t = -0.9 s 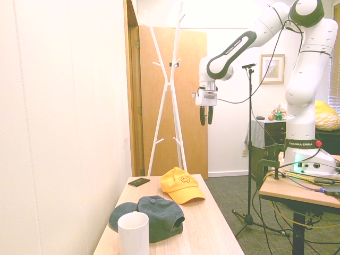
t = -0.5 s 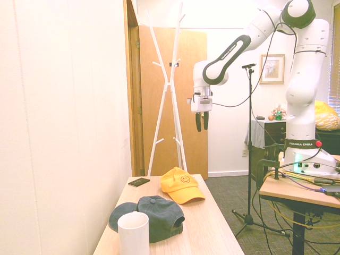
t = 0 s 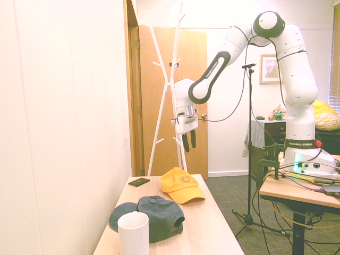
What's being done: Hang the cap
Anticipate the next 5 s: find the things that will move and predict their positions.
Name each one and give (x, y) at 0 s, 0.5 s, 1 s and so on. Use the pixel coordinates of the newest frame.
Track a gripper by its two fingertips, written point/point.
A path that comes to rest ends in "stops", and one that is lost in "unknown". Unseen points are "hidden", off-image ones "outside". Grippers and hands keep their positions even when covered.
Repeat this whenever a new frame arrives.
yellow smiley cap: (181, 185) (181, 185) (181, 185) (181, 185) (181, 185) (181, 186) (182, 184) (182, 170) (181, 136) (181, 98) (183, 65)
robot gripper: (188, 152)/(194, 148) (182, 165)/(188, 160) (175, 167)/(181, 161) (173, 171)/(178, 165) (175, 171)/(178, 168) (176, 172)/(178, 170) (177, 169)/(178, 167) (178, 153)/(178, 151) (179, 120)/(179, 119) (181, 85)/(181, 84) (183, 52)/(183, 51)

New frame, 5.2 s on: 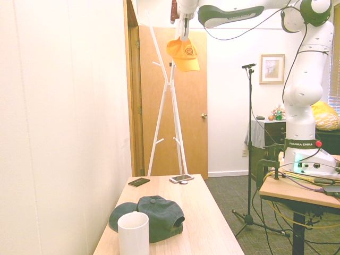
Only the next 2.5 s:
yellow smiley cap: (183, 54) (179, 69) (178, 76) (177, 79) (177, 82) (178, 82)
robot gripper: (184, 41)/(184, 40) (178, 56)/(178, 55) (178, 64)/(178, 63) (179, 66)/(179, 63) (178, 68)/(179, 62) (173, 68)/(177, 62)

